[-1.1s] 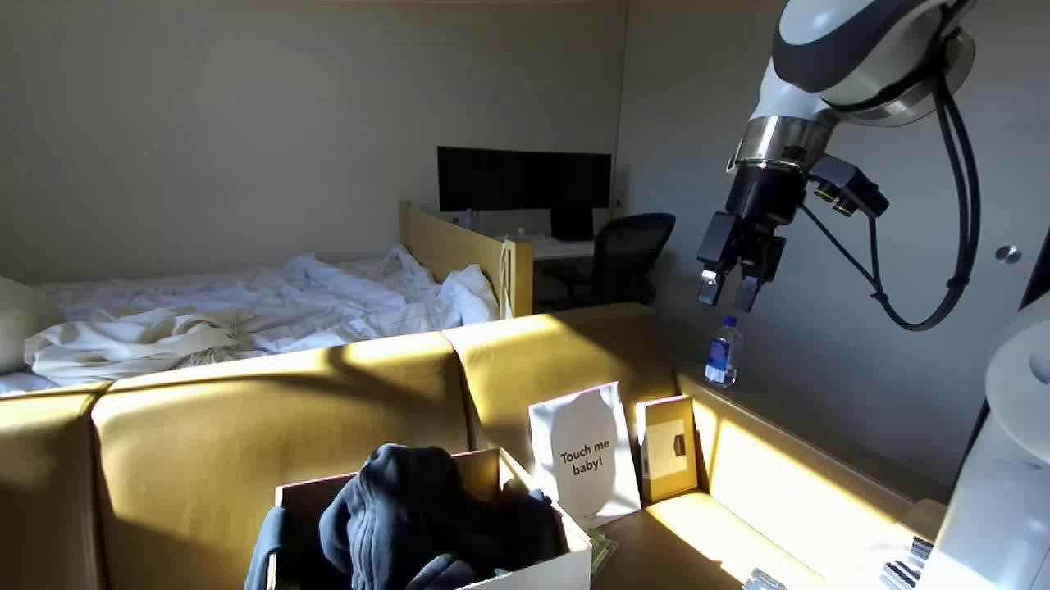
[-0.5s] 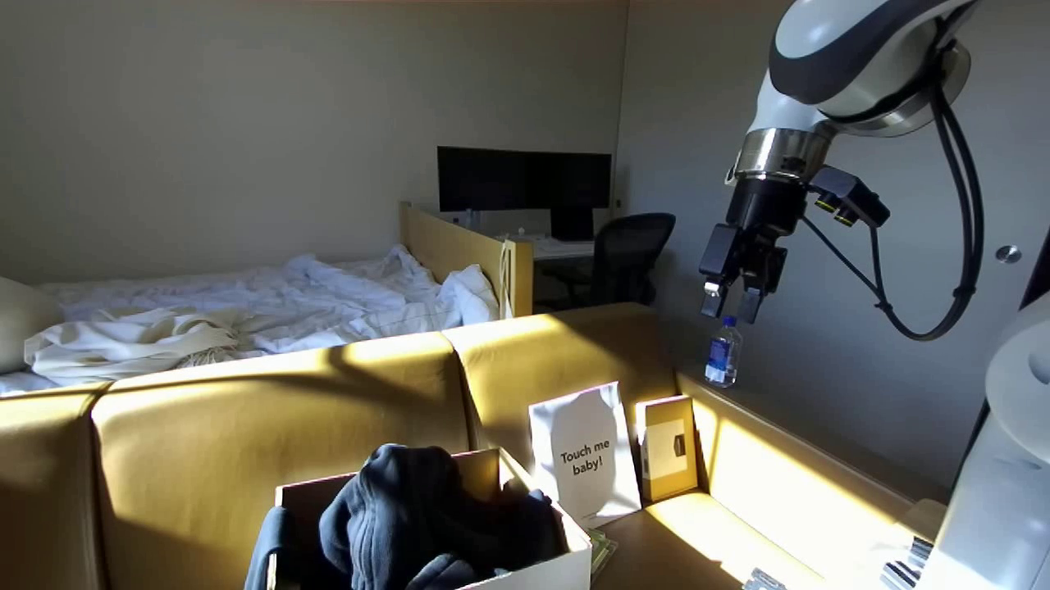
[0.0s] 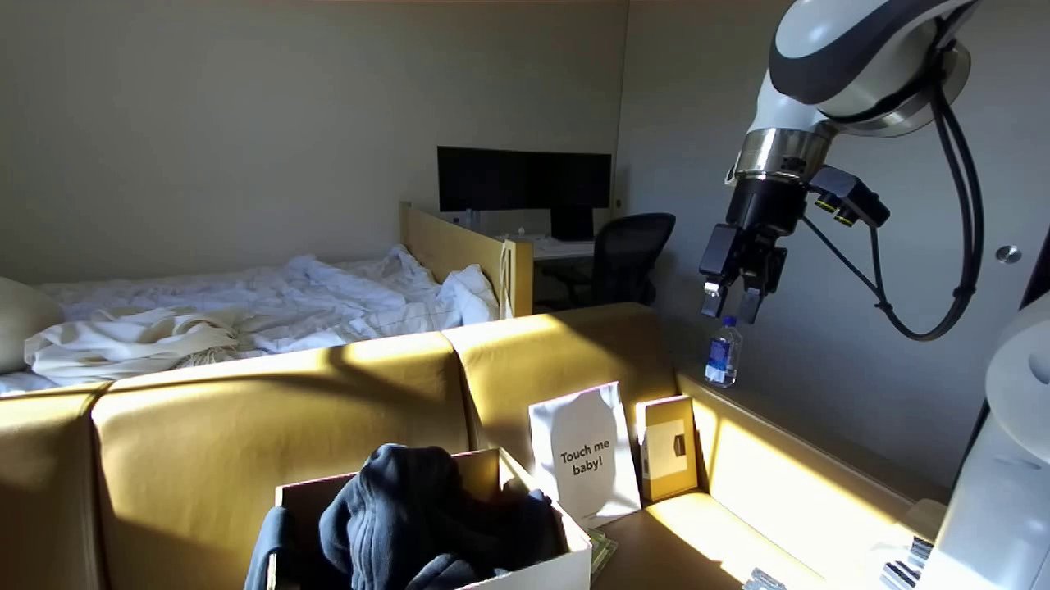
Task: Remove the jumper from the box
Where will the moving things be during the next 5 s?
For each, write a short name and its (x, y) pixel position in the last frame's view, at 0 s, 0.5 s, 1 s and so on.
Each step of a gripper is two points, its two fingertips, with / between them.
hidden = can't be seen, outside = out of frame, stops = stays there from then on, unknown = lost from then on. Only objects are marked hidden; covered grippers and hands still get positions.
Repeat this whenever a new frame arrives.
gripper: (745, 323)/(711, 319) (745, 323)/(711, 319) (716, 325)/(683, 326) (598, 343)/(561, 352) (566, 343)/(526, 354) (471, 373)/(426, 391) (381, 458)/(326, 477) (362, 510)/(304, 532) (360, 556)/(304, 588) (341, 579)/outside (348, 537)/(337, 541)

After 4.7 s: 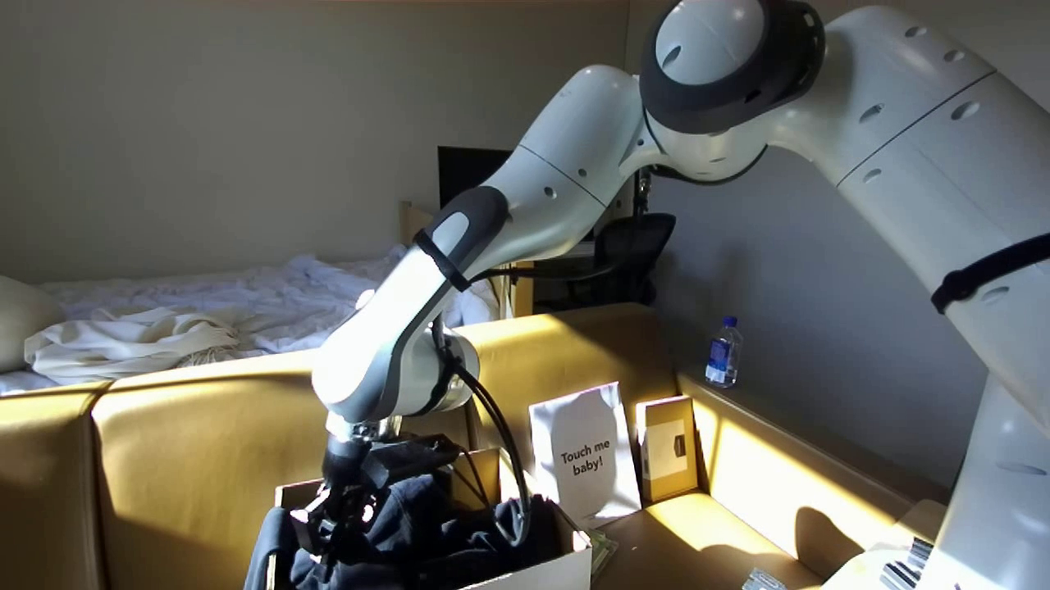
dark blue hooded jumper: (413, 542) (417, 519) (428, 482) (455, 407) (484, 333) (572, 303) (660, 272) (673, 346) (710, 397) (732, 483) (727, 528)
gripper: (336, 571)/(321, 579) (382, 481)/(373, 485) (436, 377)/(429, 378) (483, 248)/(478, 247) (505, 175)/(501, 173) (543, 174)/(538, 174) (661, 130)/(656, 130) (695, 182)/(689, 182) (735, 255)/(727, 256) (738, 285)/(712, 290) (732, 267)/(684, 270)

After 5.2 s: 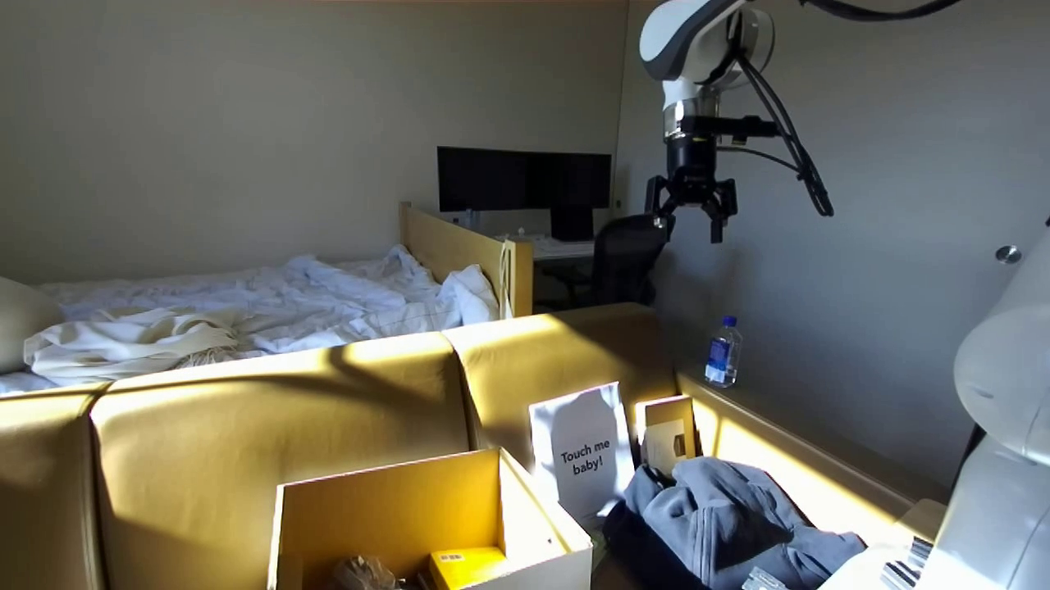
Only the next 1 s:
gripper: (717, 243)/(669, 244) (638, 183)/(589, 167) (577, 190)/(520, 194)

